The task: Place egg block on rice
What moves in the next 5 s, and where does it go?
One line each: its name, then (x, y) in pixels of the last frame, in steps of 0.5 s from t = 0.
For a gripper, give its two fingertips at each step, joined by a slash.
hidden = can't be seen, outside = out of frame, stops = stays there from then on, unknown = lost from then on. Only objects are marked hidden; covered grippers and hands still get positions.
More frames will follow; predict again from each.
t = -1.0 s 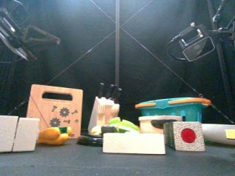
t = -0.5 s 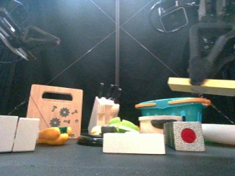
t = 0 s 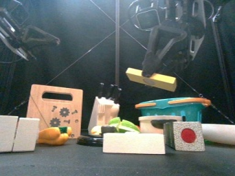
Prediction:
yellow egg block: (151, 80) (138, 89) (137, 108) (135, 120) (133, 125) (132, 124) (133, 126) (134, 126) (133, 128) stops
right gripper: (146, 76)/(150, 79) (133, 88)/(137, 88) (134, 109)/(137, 108) (131, 123)/(134, 121) (130, 129)/(133, 126) (128, 127)/(131, 125) (130, 129)/(133, 127) (130, 129)/(133, 127) (131, 129)/(134, 127) (128, 125)/(132, 125) (131, 124)/(134, 124)

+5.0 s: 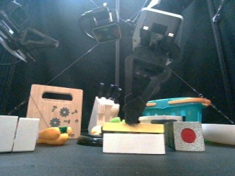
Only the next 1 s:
right gripper: (131, 124)/(134, 124) (128, 124)/(132, 125) (125, 125)/(130, 125)

